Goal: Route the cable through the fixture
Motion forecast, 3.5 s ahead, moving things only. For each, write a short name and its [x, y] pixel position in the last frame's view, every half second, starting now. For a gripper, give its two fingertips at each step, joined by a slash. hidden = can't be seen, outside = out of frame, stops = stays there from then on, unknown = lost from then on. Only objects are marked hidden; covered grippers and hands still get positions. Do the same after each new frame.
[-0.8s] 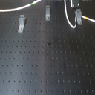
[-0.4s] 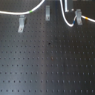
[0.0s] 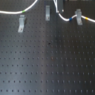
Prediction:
white cable with colored bands: [56, 7] [53, 4] [50, 3] [49, 4] [48, 4] [47, 5] [47, 6] [47, 6]
robot gripper: outside outside outside outside [44, 3]/[42, 1] [44, 5]/[42, 3] [44, 7]/[42, 5] [43, 8]/[41, 6]

